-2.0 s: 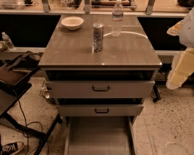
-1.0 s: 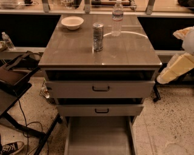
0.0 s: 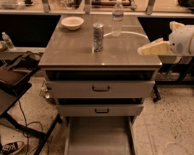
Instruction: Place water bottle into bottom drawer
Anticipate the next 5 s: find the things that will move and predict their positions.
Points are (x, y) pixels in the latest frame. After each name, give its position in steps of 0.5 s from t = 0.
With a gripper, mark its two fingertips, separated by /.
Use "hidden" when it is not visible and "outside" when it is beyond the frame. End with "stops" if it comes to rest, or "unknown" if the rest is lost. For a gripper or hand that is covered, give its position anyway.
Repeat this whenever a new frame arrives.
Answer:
robot gripper: (139, 51)/(171, 23) (137, 44)/(172, 19) (133, 41)/(166, 18) (126, 32)/(157, 16) (121, 26)/(149, 13) (116, 21)/(143, 10) (111, 18)/(137, 8) (109, 18)/(134, 8) (109, 17)/(125, 11) (111, 16)/(117, 13) (110, 16)/(116, 13)

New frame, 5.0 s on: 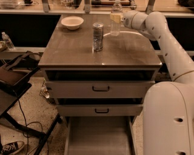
clear plastic water bottle: (116, 18) (116, 17) (131, 12) (150, 12) (162, 28) (175, 53) (183, 74) (180, 83) (174, 105) (161, 121) (149, 131)
robot gripper: (110, 16)/(116, 13) (109, 15)/(116, 12) (124, 10)/(130, 7) (142, 10)/(148, 7) (153, 26)/(159, 20) (166, 50)/(172, 43) (175, 71)/(181, 62) (173, 81)/(179, 71) (168, 105)/(176, 95) (156, 123)/(163, 111) (145, 135)/(150, 122)

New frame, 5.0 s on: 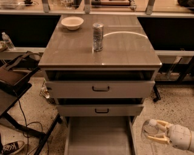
clear plastic water bottle: (149, 131) (142, 131) (120, 129) (104, 131) (99, 133) (95, 135) (91, 138) (90, 140) (89, 141) stops
robot gripper: (145, 135)/(150, 122) (137, 134)/(143, 121) (117, 132)/(121, 120) (101, 135)/(105, 123) (97, 137)/(100, 124) (92, 139)/(95, 127) (88, 142)/(91, 131) (87, 143)/(90, 132) (86, 144)/(89, 133) (86, 144)/(89, 134) (85, 145)/(88, 134)

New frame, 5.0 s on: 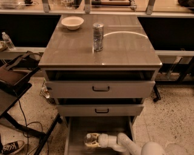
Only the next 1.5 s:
robot gripper: (85, 145)/(88, 134) (85, 145)/(88, 134) (86, 149)/(89, 131) (87, 153)/(91, 127)

